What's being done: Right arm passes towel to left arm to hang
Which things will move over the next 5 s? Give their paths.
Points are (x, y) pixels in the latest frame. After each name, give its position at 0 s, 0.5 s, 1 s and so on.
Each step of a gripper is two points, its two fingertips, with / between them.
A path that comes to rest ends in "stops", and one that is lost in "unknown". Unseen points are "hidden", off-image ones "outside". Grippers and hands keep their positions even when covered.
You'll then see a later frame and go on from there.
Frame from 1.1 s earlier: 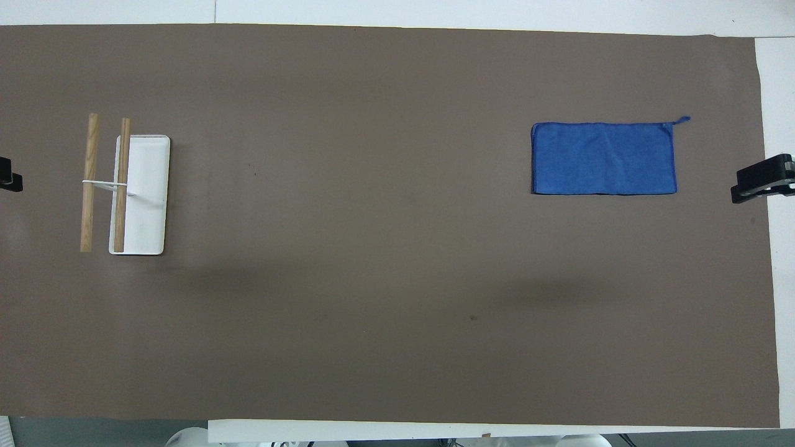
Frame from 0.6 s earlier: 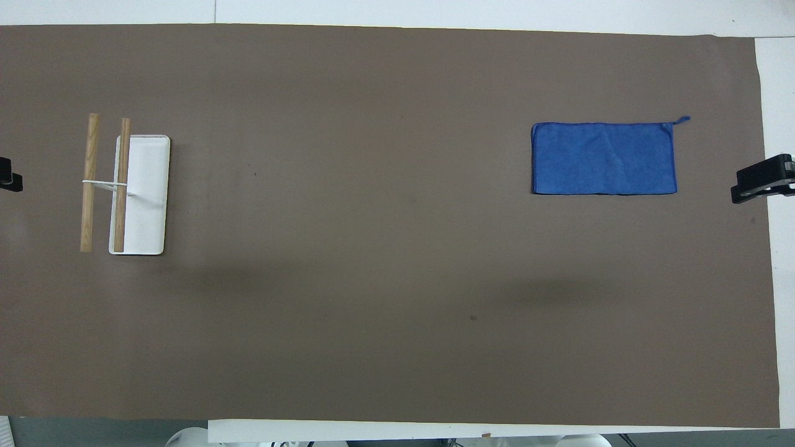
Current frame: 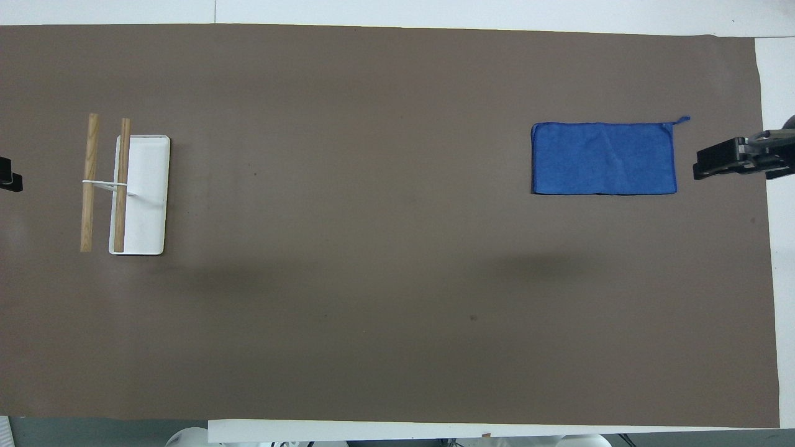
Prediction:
blue towel: (604, 158) (604, 158) (604, 158) (604, 158) (604, 158) (602, 160) (590, 163) (545, 174) (419, 207) (307, 226) (266, 240)
robot's left gripper: (6, 182)/outside (6, 182)/outside (6, 182)/outside (6, 182)/outside (7, 182)/outside (4, 187)/outside (5, 194)/outside (10, 204)/outside (44, 195)/outside (140, 179)/(105, 232) (204, 198)/(180, 250)
robot's right gripper: (766, 172)/(698, 172) (673, 134)/(619, 137) (629, 154)/(585, 156) (642, 171)/(599, 171) (629, 170)/(587, 172) (621, 174)/(592, 176) (605, 178)/(600, 178) (567, 172)/(561, 171) (429, 196)/(424, 192) (315, 213)/(311, 207) (282, 227)/(278, 221)

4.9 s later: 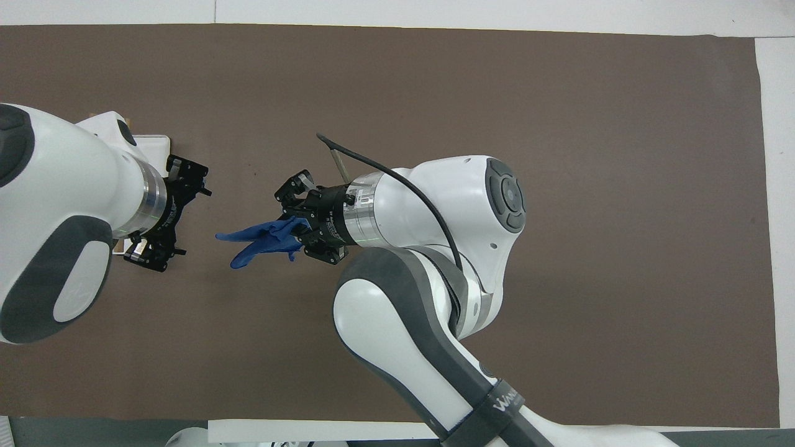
blue towel: (266, 240) (265, 238) (266, 238) (266, 238) (208, 216) (194, 208) (135, 169) (108, 151) (105, 150) (106, 153) (119, 151)
robot's left gripper: (199, 194)/(175, 248) (224, 213)/(205, 253) (226, 231)/(224, 235) (225, 226)/(224, 227) (175, 201)/(174, 202) (116, 178)/(115, 179) (43, 130)/(42, 131) outside outside outside (9, 172)/outside
robot's right gripper: (283, 227)/(279, 221) (282, 227)/(279, 220) (283, 227)/(279, 220) (284, 229)/(278, 218) (393, 202)/(349, 177) (573, 154)/(516, 147) outside/(734, 166) outside/(740, 186) outside/(736, 197) outside/(730, 195) outside/(730, 196)

